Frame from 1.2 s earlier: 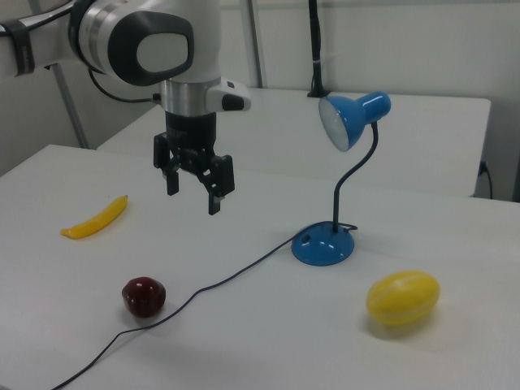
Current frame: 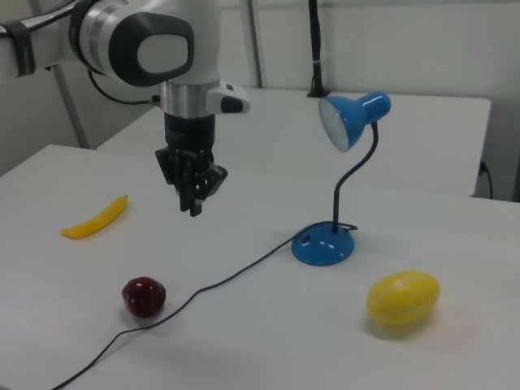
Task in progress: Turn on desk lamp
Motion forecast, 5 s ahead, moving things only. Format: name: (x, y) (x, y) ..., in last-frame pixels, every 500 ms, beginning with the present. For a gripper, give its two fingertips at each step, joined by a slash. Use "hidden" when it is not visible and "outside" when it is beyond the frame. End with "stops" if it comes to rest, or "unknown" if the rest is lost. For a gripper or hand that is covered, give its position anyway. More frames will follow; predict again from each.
robot gripper: (184, 210)/(195, 214) (221, 212)/(229, 216) (258, 215)/(263, 217) (283, 220)/(287, 222) (293, 230)/(297, 230) (303, 239)/(308, 238) (303, 238)/(307, 238) (305, 236)/(309, 237) (307, 235)/(311, 236) (308, 230)/(312, 230) (294, 219)/(299, 217)

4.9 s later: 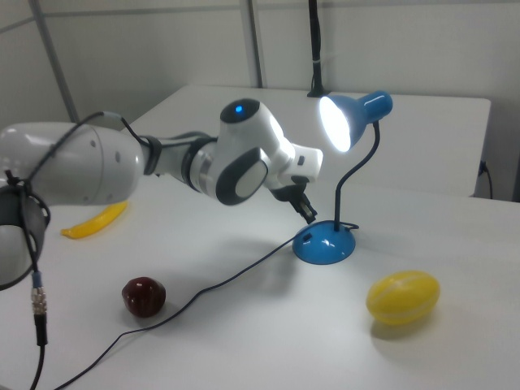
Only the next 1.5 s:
robot gripper: (309, 221)/(314, 219) (233, 209)/(238, 210) (177, 201)/(187, 206) (164, 201)/(187, 213)

